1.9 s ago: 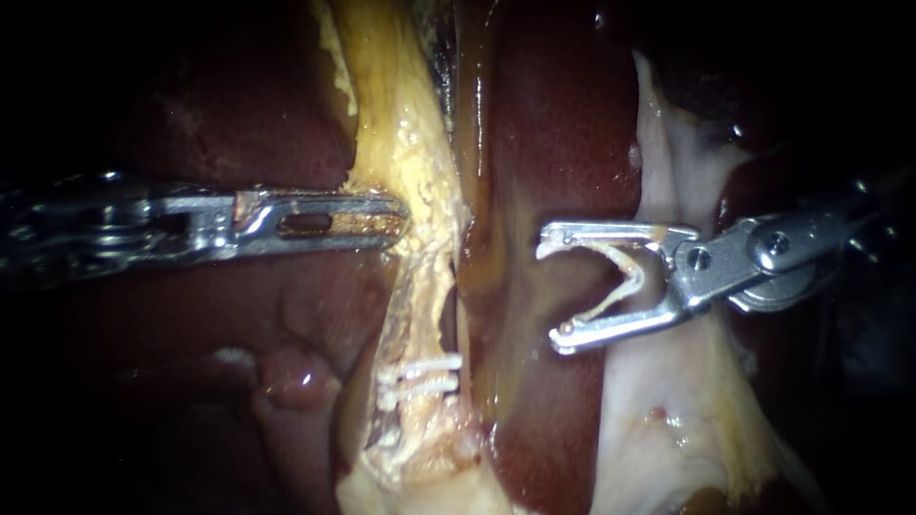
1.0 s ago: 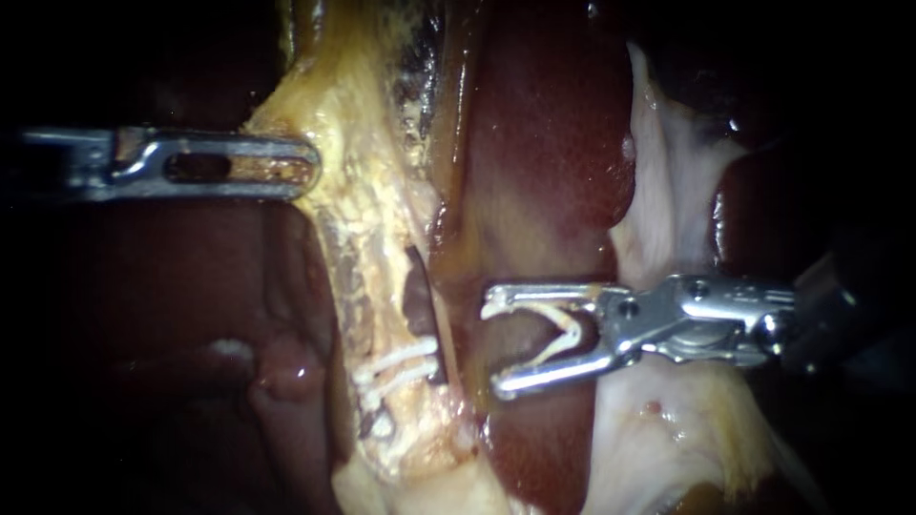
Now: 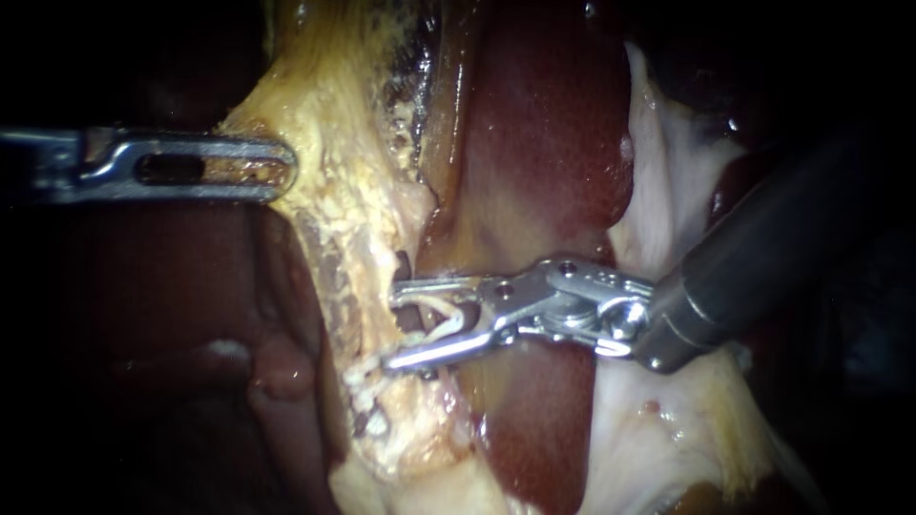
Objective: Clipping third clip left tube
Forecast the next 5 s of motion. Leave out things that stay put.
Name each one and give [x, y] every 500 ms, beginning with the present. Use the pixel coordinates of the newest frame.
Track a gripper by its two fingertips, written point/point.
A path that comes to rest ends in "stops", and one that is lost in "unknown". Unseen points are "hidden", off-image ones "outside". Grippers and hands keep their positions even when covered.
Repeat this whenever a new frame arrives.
white surgical clip: [428, 318] [414, 326] [412, 340] [413, 355] [419, 349] [426, 335] [428, 335] [431, 335] [408, 339] [392, 336] [389, 331]
right gripper: [392, 288]/[385, 365] [384, 302]/[368, 371] [385, 317]/[368, 386] [388, 333]/[371, 404] [394, 328]/[380, 395] [400, 314]/[392, 374] [395, 316]/[398, 372] [389, 319]/[404, 369] [369, 323]/[378, 375] [355, 323]/[358, 372] [356, 315]/[349, 369]

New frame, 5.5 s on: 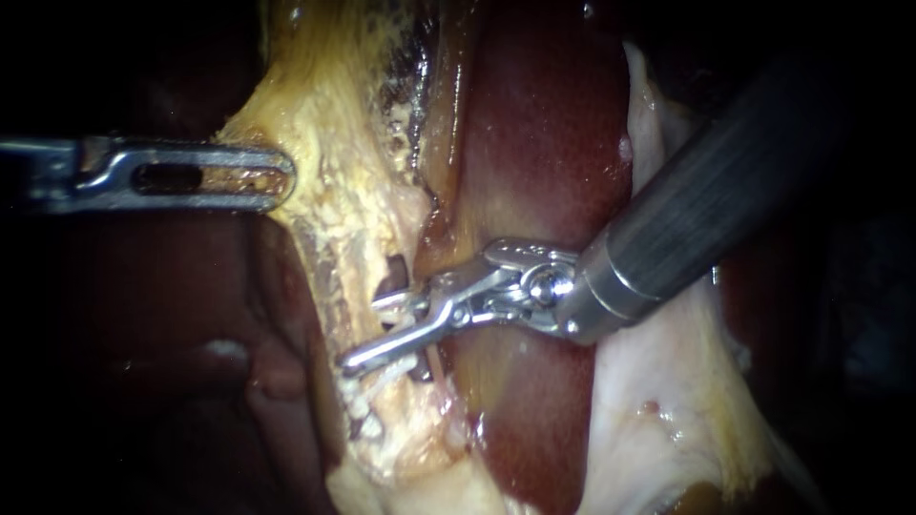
white surgical clip: [385, 326] [396, 341] [412, 336] [393, 345] [389, 328] [389, 331] [397, 319] [412, 306] [421, 309] [412, 326] [399, 343]
left gripper: [296, 177]/[292, 183] [286, 171]/[282, 177] [278, 162]/[273, 168] [285, 163]/[281, 168] [293, 169]/[289, 175] [293, 168]/[288, 174] [290, 175]/[286, 180] [288, 183]/[284, 188] [285, 185]/[281, 191] [280, 179]/[276, 185] [275, 170]/[270, 175]
right gripper: [358, 308]/[341, 366] [369, 318]/[355, 384] [382, 313]/[376, 376] [364, 321]/[353, 387] [360, 311]/[345, 365] [361, 317]/[348, 367] [369, 303]/[356, 358] [382, 285]/[372, 344] [388, 287]/[386, 349] [377, 305]/[377, 370] [361, 320]/[363, 386]

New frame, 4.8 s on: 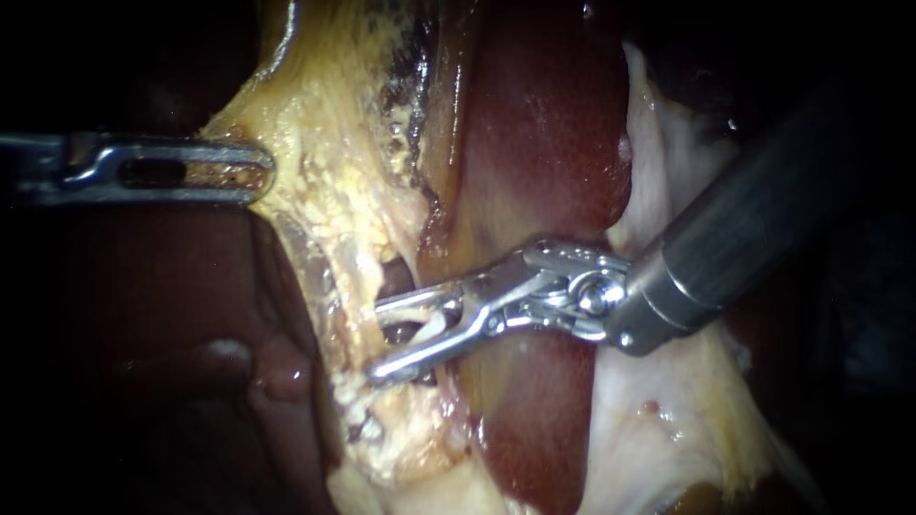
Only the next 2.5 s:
white surgical clip: [405, 332] [384, 359] [353, 364] [349, 307] [347, 289] [346, 279]
right gripper: [369, 309]/[371, 375] [343, 338]/[349, 401] [299, 354]/[321, 399] [298, 302]/[310, 328] [297, 289]/[301, 304] [296, 282]/[296, 289]

